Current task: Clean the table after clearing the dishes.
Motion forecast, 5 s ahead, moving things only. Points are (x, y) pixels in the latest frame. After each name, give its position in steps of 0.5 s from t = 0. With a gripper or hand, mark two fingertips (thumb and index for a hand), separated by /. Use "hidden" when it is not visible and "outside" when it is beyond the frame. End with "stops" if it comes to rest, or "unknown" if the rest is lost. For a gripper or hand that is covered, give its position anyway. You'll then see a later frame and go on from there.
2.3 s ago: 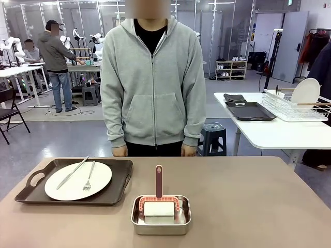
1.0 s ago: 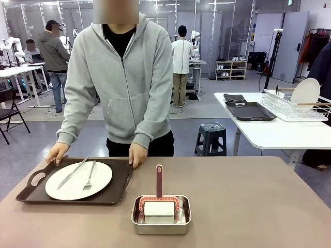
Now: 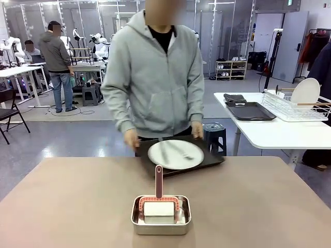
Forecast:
dark brown handled tray: (179, 156) (238, 125) (247, 111) (249, 110) stops
white round plate: (176, 154) (238, 124) (246, 110) (246, 107) (248, 107) stops
silver table knife: (163, 151) (228, 124) (238, 106) (240, 105) (242, 106) (244, 108) (244, 108) (244, 108) (244, 108) (245, 107) (246, 98)
silver fork: (180, 151) (242, 123) (246, 108) (245, 105) (247, 106) stops
pink lint roller: (159, 198) (159, 198) (159, 198) (159, 198) (159, 198) (159, 198) (159, 198) (159, 198) (159, 198) (159, 198) (146, 185)
hand on the left: (137, 147)/(133, 151) (214, 133)/(209, 136) (245, 120)/(240, 124) (246, 114)/(242, 118) (247, 113)/(242, 116) (249, 114)/(244, 118) (238, 126)/(233, 130) (259, 107)/(255, 113) (250, 108)/(247, 112) (254, 106)/(250, 109) (250, 98)/(247, 101)
hand on the right: (195, 137)/(200, 138) (222, 112)/(224, 110) (217, 103)/(219, 102) outside outside outside (234, 97)/(237, 95) outside outside outside outside
robot's left gripper: outside (67, 126)/(58, 135) (124, 152)/(114, 146) (128, 159)/(121, 150) (131, 163)/(126, 153) (146, 179)/(144, 168) (153, 182)/(152, 172) (159, 185)/(159, 176) (160, 187)/(160, 180) (160, 185)/(160, 182) (160, 184)/(160, 182)

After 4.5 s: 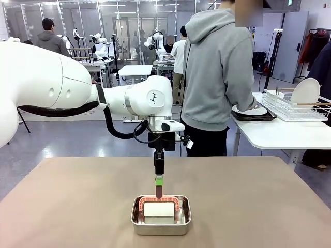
silver table knife: (245, 107) (246, 98) (247, 88) (248, 79) (244, 76) (241, 79) (247, 83) (260, 87) (272, 91) (276, 93) (276, 93)
pink lint roller: (159, 198) (146, 185) (133, 172) (122, 163) (121, 167) (121, 169) (117, 173) (112, 178) (106, 183) (86, 185) (57, 186)
hand on the left: (254, 106)/(250, 109) (250, 98)/(247, 101) (246, 90)/(243, 94) (242, 83)/(240, 86) (243, 83)/(241, 86) (241, 85)/(239, 88) (245, 87)/(243, 90) (254, 89)/(252, 92) (263, 91)/(261, 94) (246, 109)/(242, 111) (248, 109)/(243, 111)
robot's left gripper: (160, 185)/(160, 182) (160, 184)/(160, 182) (154, 162)/(153, 161) (115, 148)/(110, 149) (117, 155)/(112, 156) (116, 155)/(111, 156) (111, 162)/(107, 164) (106, 168)/(103, 170) (98, 174)/(95, 177) (76, 176)/(74, 179) (43, 177)/(40, 180)

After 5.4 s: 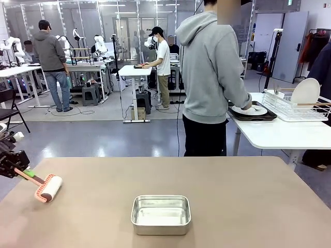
silver fork: (250, 108) (246, 87) (242, 82) (240, 78) (241, 80) (250, 79) (269, 70) (273, 78) (277, 85) (278, 91) (278, 91)
pink lint roller: (43, 186) (24, 186) (23, 173) (23, 166) (23, 166) (23, 165) (25, 164) (80, 167) (134, 170) (140, 179) (141, 180)
hand on the left: (250, 106)/(245, 110) (249, 87)/(247, 90) (245, 84)/(243, 87) (242, 82)/(240, 85) (242, 83)/(239, 87) (249, 81)/(248, 84) (268, 72)/(269, 75) (275, 74)/(274, 78) (281, 77)/(279, 82) (273, 85)/(271, 90) (252, 112)/(246, 116)
robot's left gripper: (33, 176)/(29, 179) (15, 175)/(10, 177) (12, 167)/(6, 168) (21, 151)/(15, 152) (19, 152)/(12, 152) (19, 152)/(13, 152) (25, 149)/(19, 149) (90, 135)/(87, 132) (131, 157)/(131, 153) (138, 168)/(139, 163) (140, 169)/(141, 165)

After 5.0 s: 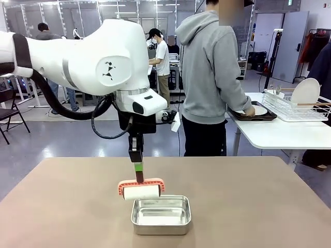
white round plate: (249, 110) (245, 100) (246, 97) (256, 97) (253, 96) (250, 95) (245, 90) (273, 73) (300, 59) (298, 76) (296, 91)
pink lint roller: (141, 180) (151, 189) (158, 194) (156, 196) (157, 197) (158, 199) (158, 201) (158, 203) stops
dark gray cloth: hidden (243, 82) (251, 87) (243, 88) (243, 93) (245, 94) (250, 85) (241, 88) (233, 89) hidden hidden
hand on the left: (252, 112)/(246, 116) (251, 99)/(248, 103) (258, 91)/(253, 95) (257, 94)/(254, 99) (255, 93)/(252, 98) (253, 92)/(249, 97) (249, 88)/(245, 94) (275, 73)/(274, 77) (301, 60)/(303, 63) (304, 73)/(303, 77) (306, 83)/(302, 88)
robot's left gripper: (140, 169)/(141, 165) (153, 180)/(154, 176) (158, 183)/(159, 179) (155, 185)/(156, 182) (156, 184)/(157, 181) (151, 178)/(154, 172) (149, 173)/(154, 164) (148, 171)/(152, 162) stops

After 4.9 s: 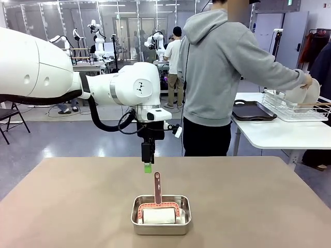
hand on the left: (306, 83)/(302, 88) (306, 83)/(306, 87) (283, 97)/(283, 101) (250, 117)/(246, 122) (225, 131)/(220, 135) (224, 127)/(220, 131) (225, 126)/(221, 130) (210, 128)/(207, 132) (168, 136)/(165, 141) (132, 145)/(129, 149) (141, 150)/(137, 153)
hand on the right: outside outside outside outside (227, 98)/(231, 97) outside outside outside outside (187, 143)/(189, 146) (189, 150)/(191, 153)
robot's left gripper: (148, 172)/(152, 163) (130, 155)/(131, 152) (93, 139)/(93, 144) (9, 138)/(17, 153) outside stops

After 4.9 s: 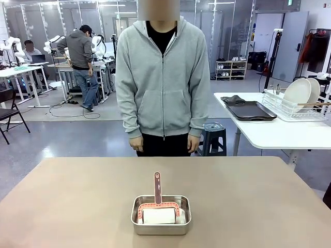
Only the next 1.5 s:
hand on the left: (142, 149)/(138, 151) (138, 153)/(134, 157) (127, 154)/(123, 158) (121, 154)/(117, 158)
hand on the right: (188, 149)/(190, 152) (194, 154)/(198, 158) (186, 154)/(189, 158) (181, 154)/(185, 158)

